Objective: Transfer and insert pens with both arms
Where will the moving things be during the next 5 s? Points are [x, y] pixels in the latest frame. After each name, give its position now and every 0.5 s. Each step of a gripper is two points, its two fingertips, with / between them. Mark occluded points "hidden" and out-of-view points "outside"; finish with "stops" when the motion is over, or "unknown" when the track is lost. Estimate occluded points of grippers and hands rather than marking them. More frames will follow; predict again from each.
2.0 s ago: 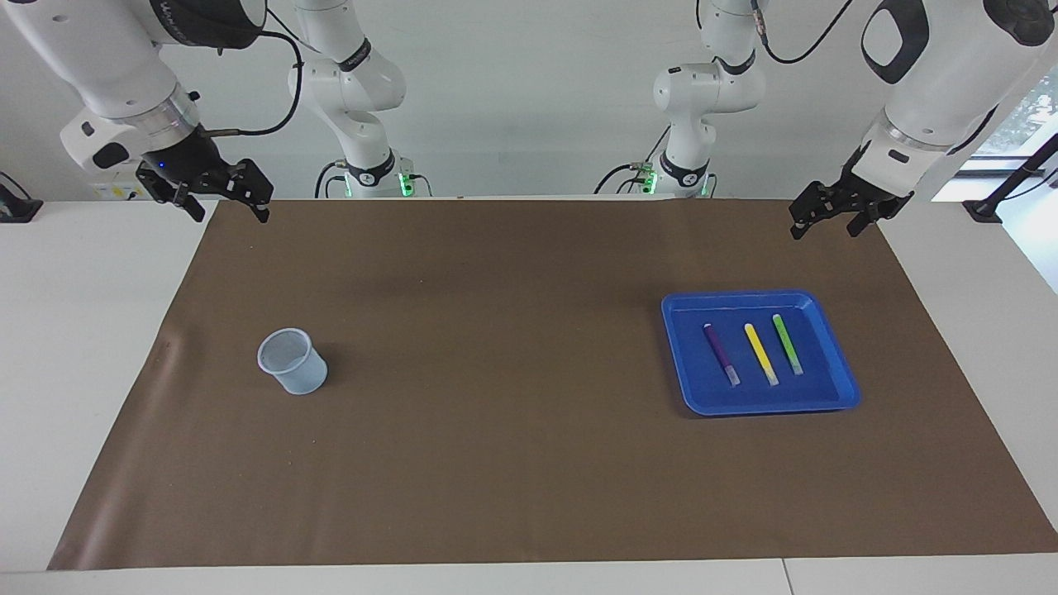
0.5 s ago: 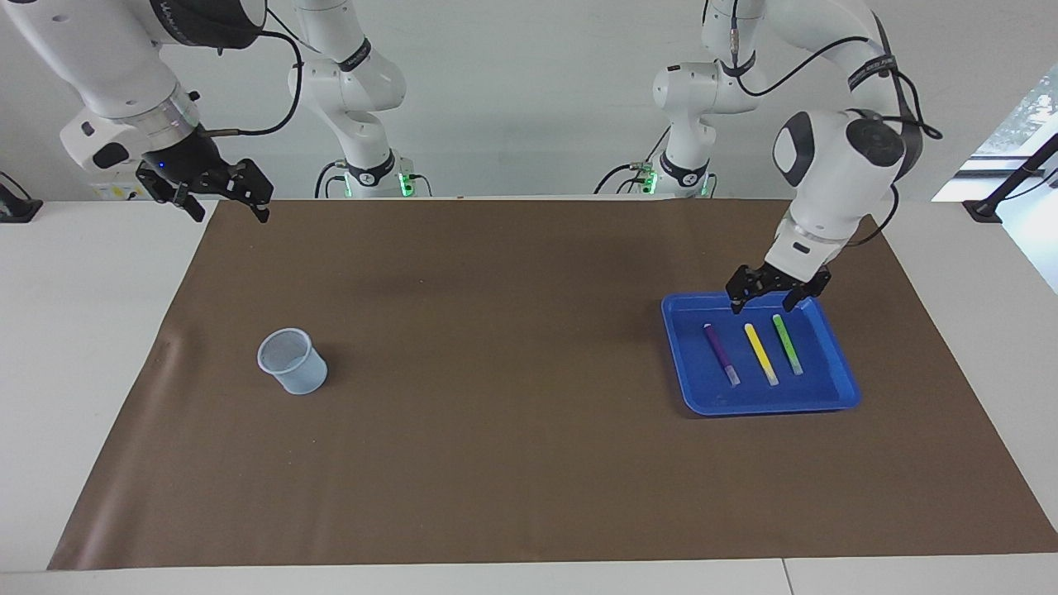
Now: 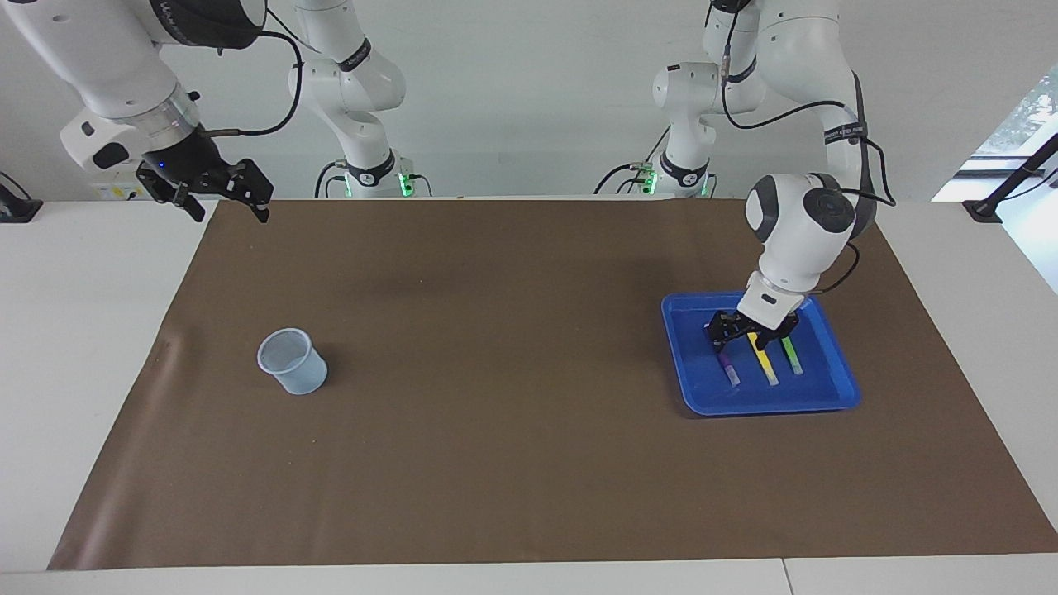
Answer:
purple pen: [721, 354] [721, 354] [726, 354] [725, 343] [695, 314] [605, 293] [518, 277] [494, 271] stops
robot's left gripper: [718, 351]/[757, 348] [713, 368]/[745, 365] [725, 369]/[732, 368] [733, 361]/[741, 360] [701, 331]/[707, 327] [610, 307]/[613, 301] [527, 287]/[528, 281] [510, 285]/[510, 278] stops
robot's right gripper: [203, 217]/[263, 217] [203, 217]/[263, 217] [213, 219]/[270, 217] [242, 221]/[288, 211] [279, 219]/[326, 206] [350, 229]/[386, 210] [425, 237]/[447, 221] [448, 246]/[469, 235] [451, 250]/[466, 241] [459, 257]/[474, 249] [465, 257]/[476, 251]

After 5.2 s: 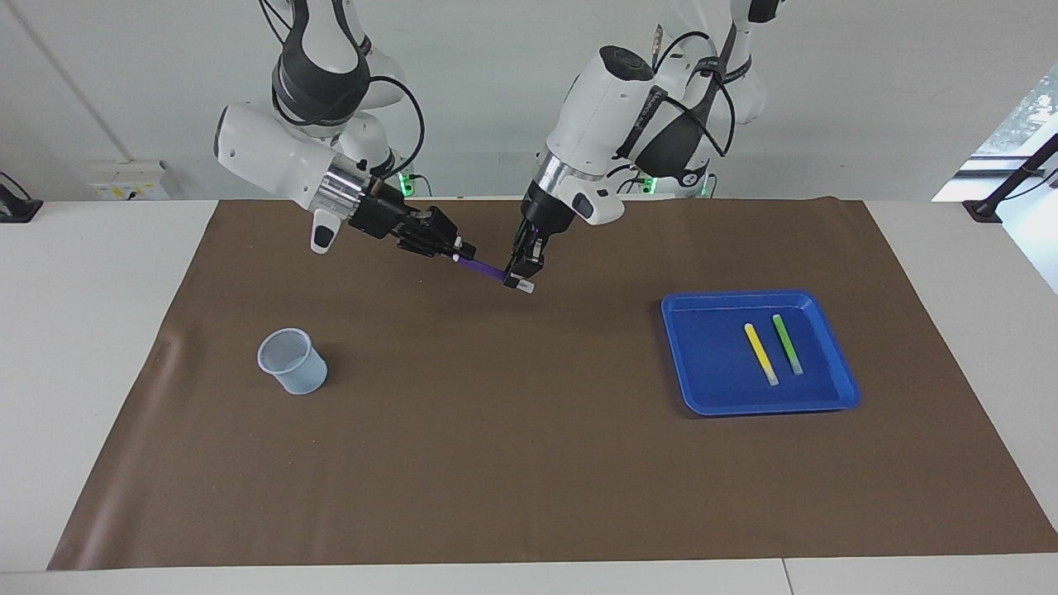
purple pen: [493, 273] [494, 274] [493, 273] [454, 269] [353, 273] [288, 310] [278, 328] [286, 345] [288, 352] [289, 355] [295, 362]
yellow pen: [760, 354] [760, 354] [760, 354] [760, 354] [760, 354] [760, 354] [760, 354] [760, 354] [761, 351] [753, 343] [704, 324]
robot's left gripper: [509, 286]/[509, 279] [509, 286]/[509, 280] [508, 291]/[509, 270] [544, 309]/[562, 280] [630, 332]/[666, 318] [714, 345]/[755, 341] [739, 358]/[782, 355] [743, 358]/[769, 355] [756, 357]/[763, 356] [757, 343]/[765, 342] [702, 330]/[708, 327]
robot's right gripper: [468, 257]/[473, 254] [469, 257]/[473, 254] [468, 257]/[473, 254] [439, 252]/[445, 249] [330, 255]/[341, 251] [265, 300]/[277, 295] [259, 321]/[270, 315] [264, 323]/[274, 318] [249, 327]/[296, 304] [301, 299]/[349, 272] [385, 272]/[418, 253]

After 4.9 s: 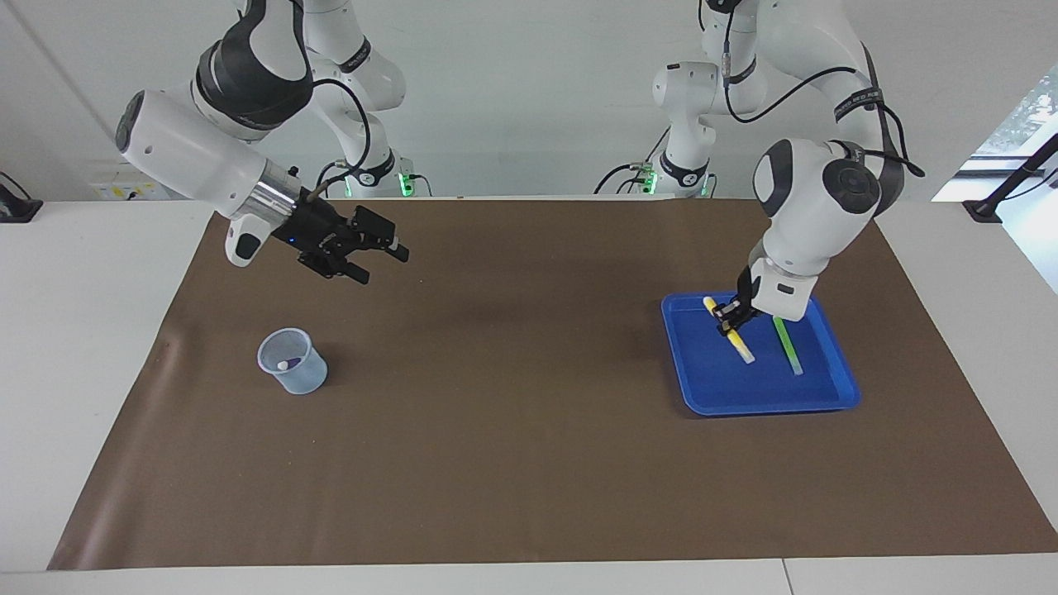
yellow pen: [729, 329] [619, 306] [552, 292] [508, 284] [501, 284] [498, 286] [498, 288] [487, 286] [426, 279] [314, 296] [277, 322]
robot's left gripper: [724, 333]/[731, 330] [615, 311]/[619, 306] [537, 298]/[540, 292] [508, 291]/[509, 285] [498, 291]/[499, 285] [498, 293]/[498, 287] [498, 294]/[498, 288] [498, 300]/[503, 285] [550, 330]/[577, 306] [671, 353]/[707, 341] [757, 352]/[800, 348]
robot's right gripper: [368, 279]/[405, 258] [428, 273]/[449, 261] [453, 275]/[469, 267] [467, 274]/[479, 269] [472, 274]/[479, 271] [473, 274]/[479, 271] [475, 273]/[478, 272] [474, 274]/[477, 272] [406, 265]/[412, 262] [293, 289]/[303, 283] [247, 319]/[258, 312]

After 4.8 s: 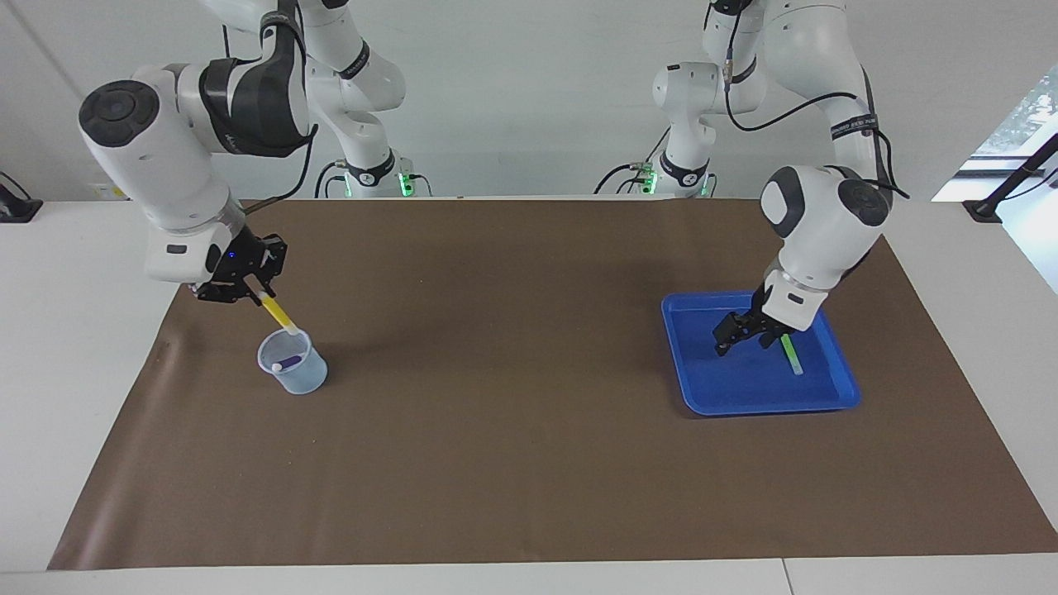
yellow pen: [276, 312] [279, 332] [283, 343] [290, 348] stops
green pen: [787, 344] [787, 344] [787, 344] [786, 344] [772, 338] [690, 319] [593, 309] [543, 304] [524, 295] [512, 288] [512, 288]
robot's left gripper: [722, 353]/[762, 347] [771, 353]/[814, 352] [761, 356]/[800, 354] [788, 356]/[795, 356] [774, 350]/[781, 349] [717, 330]/[724, 327] [597, 322]/[601, 317] [551, 317]/[553, 312] [527, 304]/[529, 298] [520, 300]/[523, 294] [519, 299]/[521, 293]
robot's right gripper: [258, 301]/[268, 294] [257, 328]/[267, 322] [260, 324]/[276, 314] [271, 303]/[319, 271] [378, 273]/[421, 248] [431, 273]/[463, 253] [474, 271]/[496, 260] [488, 268]/[505, 261] [493, 272]/[506, 267] stops

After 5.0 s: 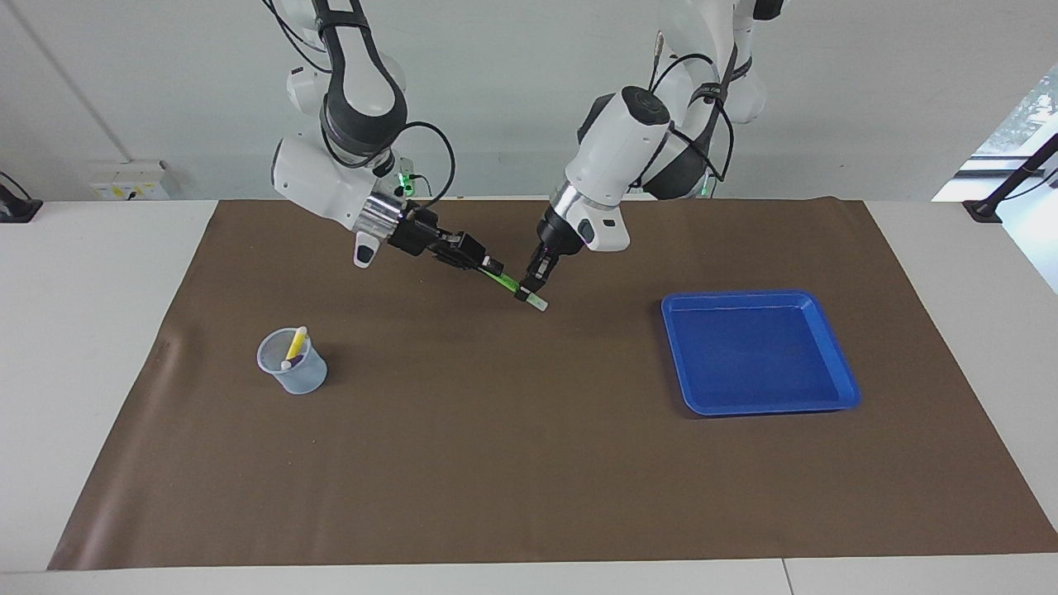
green pen: [512, 288] [464, 274] [332, 270] [260, 313] [273, 332] [285, 348] stops
robot's left gripper: [519, 299]/[521, 293] [536, 312]/[553, 289] [629, 323]/[663, 306] [741, 308]/[784, 300] [784, 260]/[833, 255] [801, 232]/[852, 227] [804, 231]/[854, 226] [799, 231]/[850, 227] stops
robot's right gripper: [496, 272]/[501, 271] [450, 261]/[456, 258] [308, 260]/[318, 255] [240, 303]/[252, 296] [247, 320]/[258, 314] [234, 316]/[266, 298] [233, 234]/[295, 218] [222, 206]/[284, 201] [208, 205]/[270, 204] stops

